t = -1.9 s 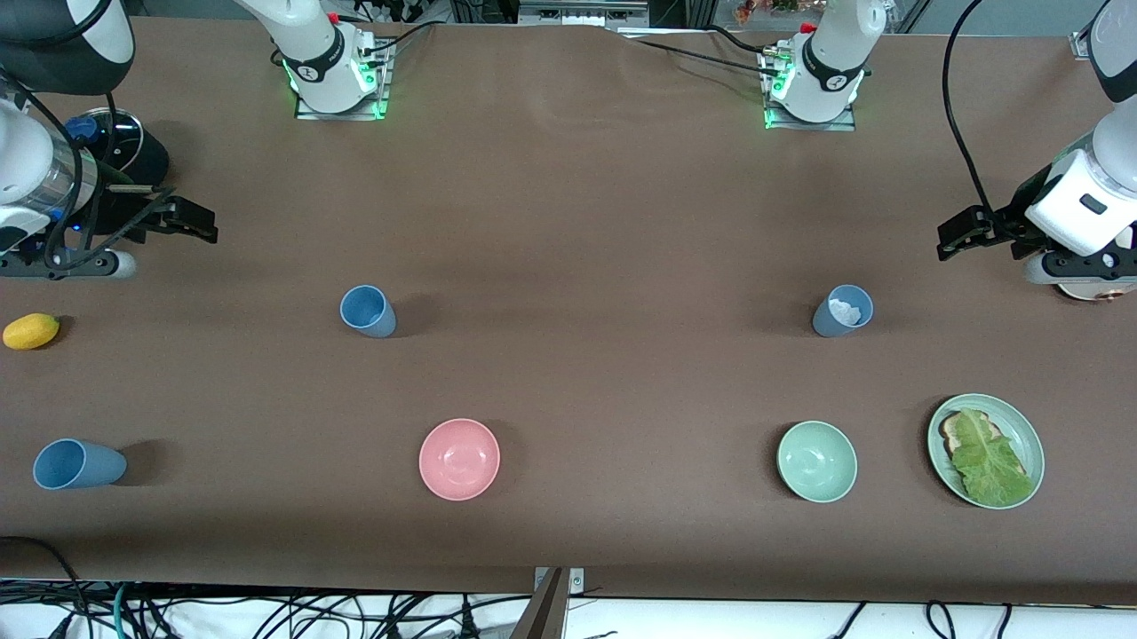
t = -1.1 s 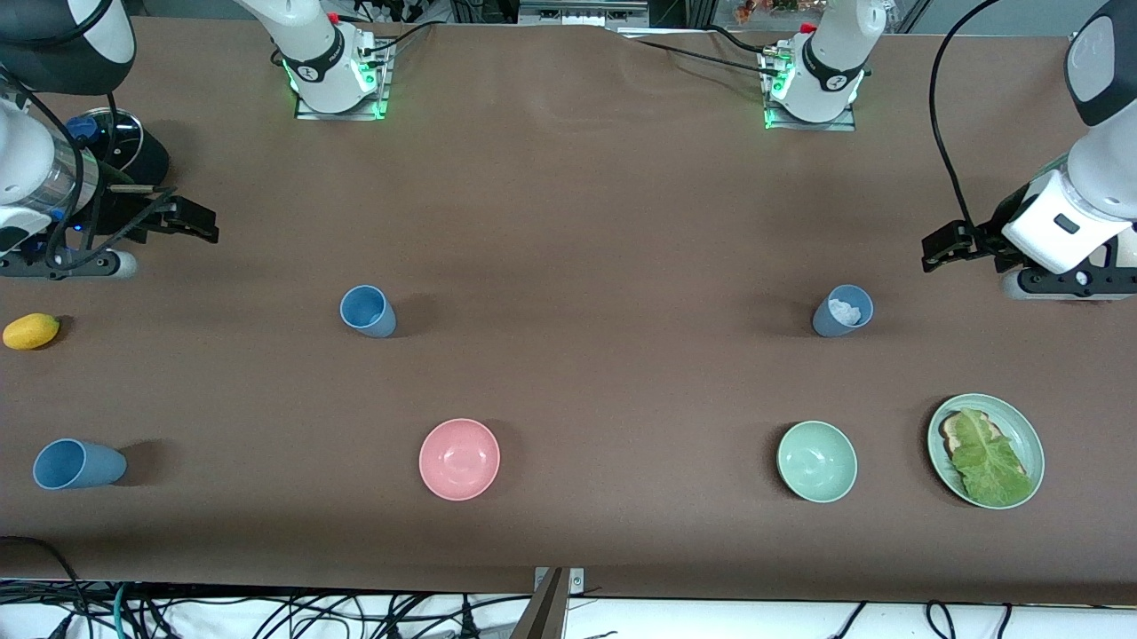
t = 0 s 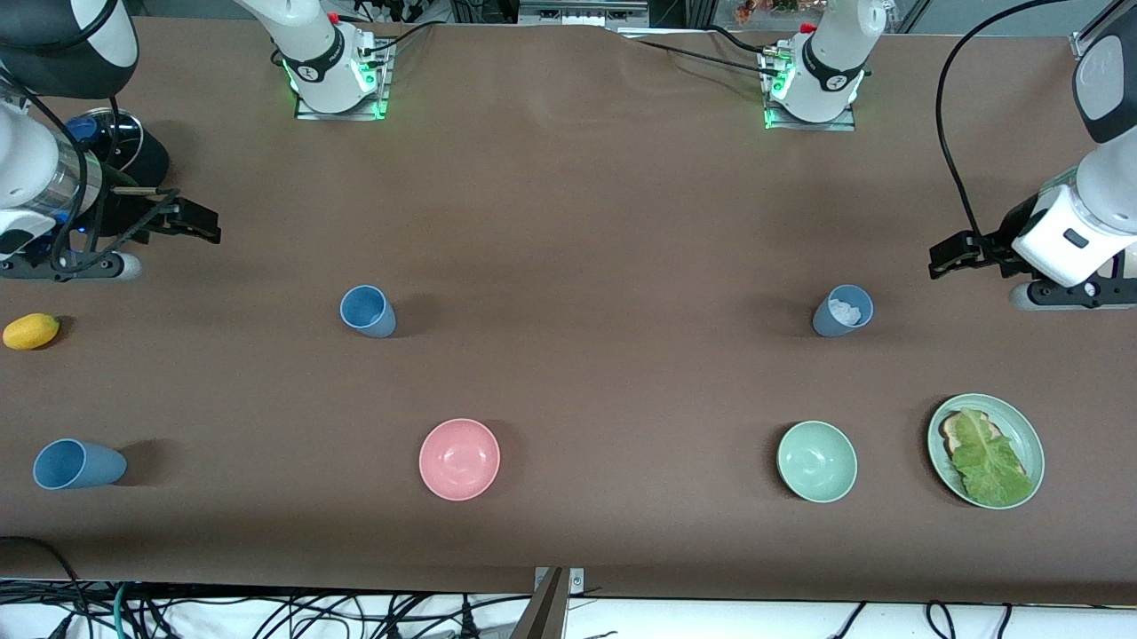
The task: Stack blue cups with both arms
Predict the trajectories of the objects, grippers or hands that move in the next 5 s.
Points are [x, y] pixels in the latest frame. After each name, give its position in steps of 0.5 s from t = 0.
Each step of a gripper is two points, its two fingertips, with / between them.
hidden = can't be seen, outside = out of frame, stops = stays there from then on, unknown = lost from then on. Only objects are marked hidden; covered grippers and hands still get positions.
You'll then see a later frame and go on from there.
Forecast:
blue cup with white contents: [842, 311] [842, 311] [842, 311] [842, 311] [842, 311] [833, 317] [753, 310] [639, 299] [574, 297] stops
robot's left gripper: [933, 271]/[999, 270] [925, 274]/[989, 274] [913, 272]/[974, 275] [873, 294]/[926, 300] [859, 304]/[879, 307] [860, 314]/[861, 314] [779, 309]/[779, 309] [632, 286]/[632, 286] [594, 287]/[594, 287] [575, 292]/[610, 292] [670, 299]/[730, 298]
robot's right gripper: [151, 237]/[216, 237] [152, 237]/[216, 237] [152, 237]/[216, 236] [152, 237]/[217, 236] [153, 237]/[218, 236] [153, 237]/[218, 236] [154, 237]/[218, 236] [154, 237]/[219, 236] [157, 235]/[221, 234] [189, 237]/[250, 234] [297, 270]/[350, 263]

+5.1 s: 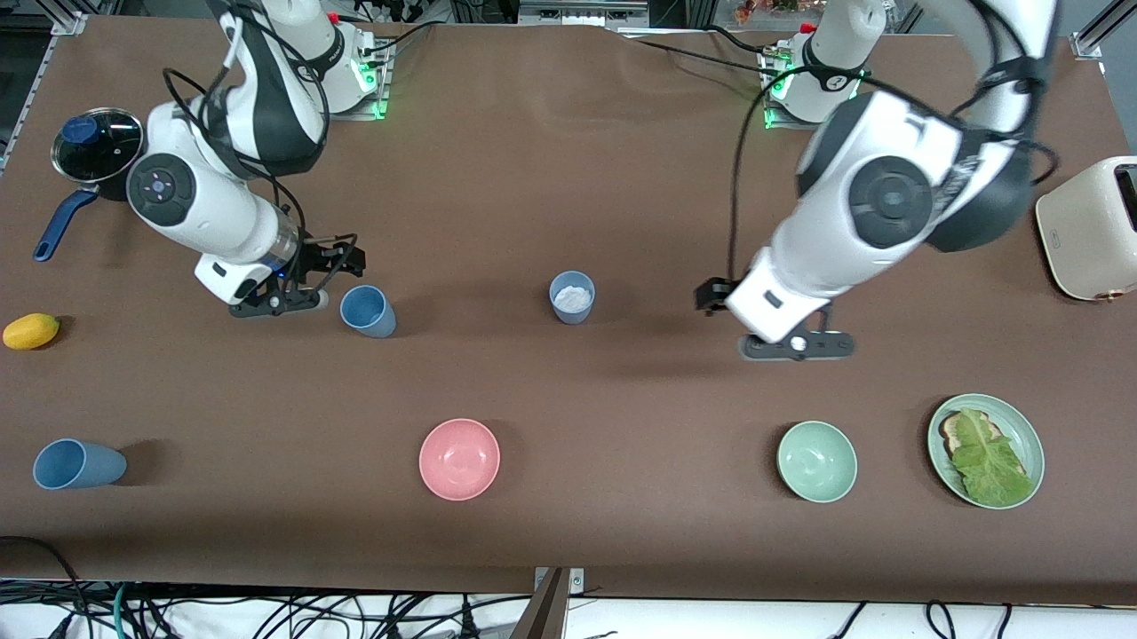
empty blue cup: [368, 311] [368, 311] [368, 311] [365, 308] [364, 312] [386, 306] [467, 281] [523, 276] [572, 273] stops
robot's left gripper: [710, 306]/[772, 306] [851, 286]/[918, 288] [905, 247]/[971, 242] [901, 247]/[967, 242] stops
robot's right gripper: [305, 278]/[357, 271] [317, 308]/[366, 301] [312, 311]/[354, 304] [331, 311]/[345, 308] [339, 314]/[342, 313] [355, 309]/[358, 308] [443, 279]/[446, 279] [532, 256]/[535, 256] [547, 265]/[550, 266] stops

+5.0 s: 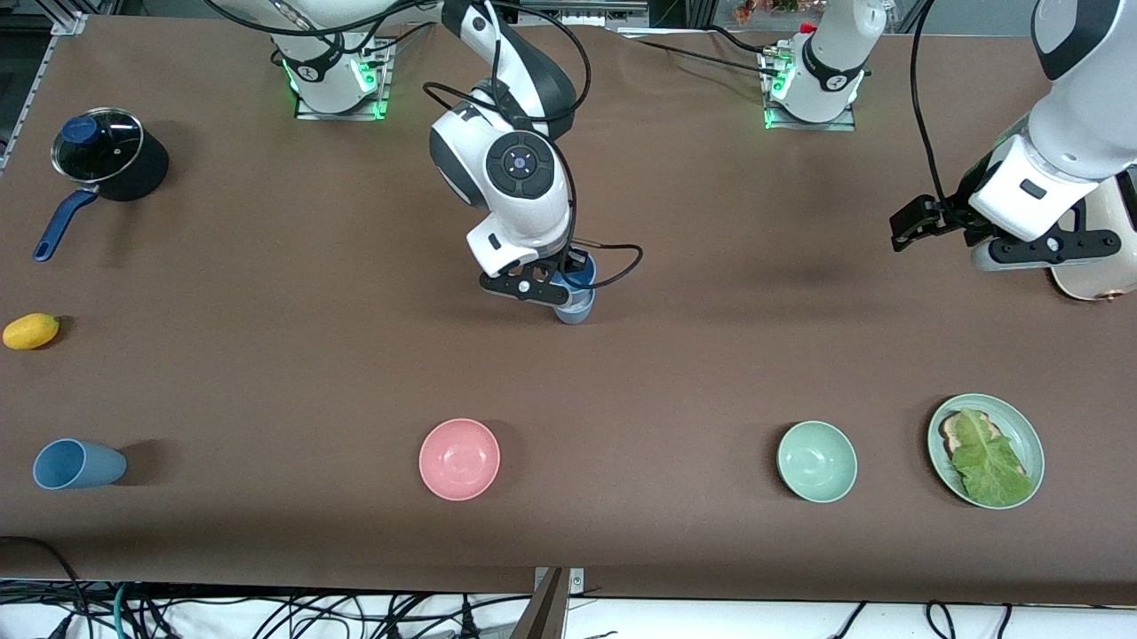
robot's right gripper: [547, 269]/[550, 270] [542, 276]/[546, 277] [516, 281]/[548, 289] [405, 300]/[462, 310] [298, 264]/[361, 274] [153, 223]/[218, 230] [140, 211]/[205, 217] [130, 212]/[196, 216] [113, 209]/[184, 205] stops

